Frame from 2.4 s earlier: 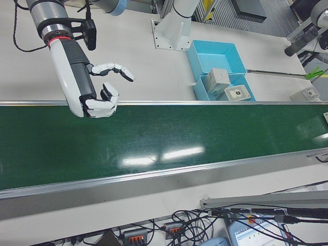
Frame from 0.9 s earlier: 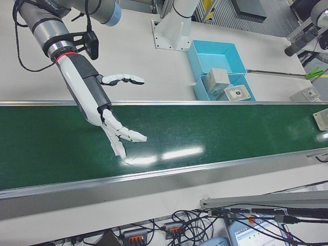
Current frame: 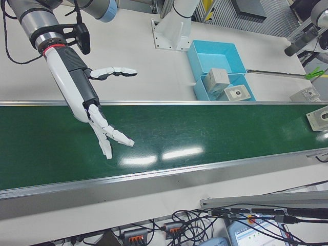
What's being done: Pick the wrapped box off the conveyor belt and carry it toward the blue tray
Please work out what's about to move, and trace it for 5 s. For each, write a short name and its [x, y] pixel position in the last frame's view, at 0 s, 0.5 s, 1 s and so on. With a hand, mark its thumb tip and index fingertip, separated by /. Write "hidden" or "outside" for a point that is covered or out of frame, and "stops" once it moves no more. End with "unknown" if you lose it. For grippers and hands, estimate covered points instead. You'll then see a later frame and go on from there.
plastic-wrapped beige box: [319, 119] [317, 119] [315, 118] [313, 118] [311, 117] [309, 116] [306, 116] [303, 116] [299, 117] [295, 117] [290, 117]
five-fingered robot hand: [137, 73]/[134, 143] [137, 69]/[134, 142] [138, 65]/[135, 141] [139, 64]/[138, 140] [141, 62]/[141, 139] [142, 60]/[143, 138] [141, 60]/[141, 139] [139, 60]/[139, 139] [139, 60]/[139, 139] [139, 59]/[139, 139] [140, 58]/[141, 138]

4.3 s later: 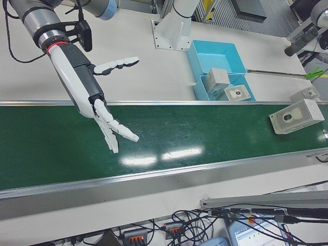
plastic-wrapped beige box: [297, 117] [291, 117] [286, 117] [281, 117] [275, 118] [270, 118] [264, 118] [258, 118] [252, 118] [245, 118] [239, 118]
five-fingered robot hand: [139, 59]/[139, 139] [140, 58]/[141, 138] [140, 57]/[143, 137] [141, 57]/[144, 136] [141, 57]/[144, 136] [141, 58]/[144, 136] [141, 59]/[143, 136] [141, 59]/[143, 137] [141, 58]/[143, 138] [148, 68]/[153, 140] [157, 78]/[164, 143]

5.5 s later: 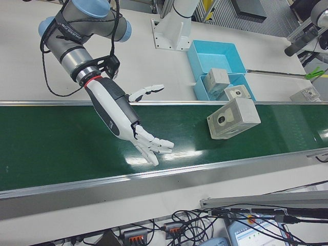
plastic-wrapped beige box: [234, 118] [227, 119] [220, 119] [213, 119] [205, 119] [198, 119] [191, 118] [184, 116] [182, 110] [181, 102] [204, 87]
five-fingered robot hand: [164, 87]/[174, 145] [168, 86]/[178, 145] [170, 87]/[179, 144] [169, 91]/[178, 141] [168, 93]/[178, 139] [168, 93]/[178, 140] [172, 94]/[182, 139] [177, 95]/[189, 136] [176, 91]/[190, 128] [171, 86]/[189, 117] [194, 71]/[210, 102]

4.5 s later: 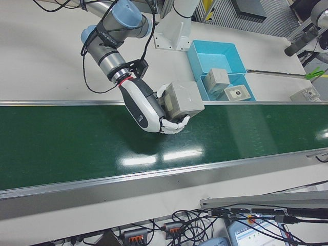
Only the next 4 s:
plastic-wrapped beige box: [181, 101] [206, 85] [230, 70] [248, 64] [252, 74] [253, 79] [253, 84] [244, 87] [237, 89]
five-fingered robot hand: [171, 85]/[189, 116] [196, 70]/[212, 101] [222, 55]/[235, 85] [241, 50]/[252, 80] [246, 60]/[259, 89] [249, 58]/[267, 89] [252, 56]/[276, 89] [217, 47]/[228, 67] [192, 40]/[193, 51]

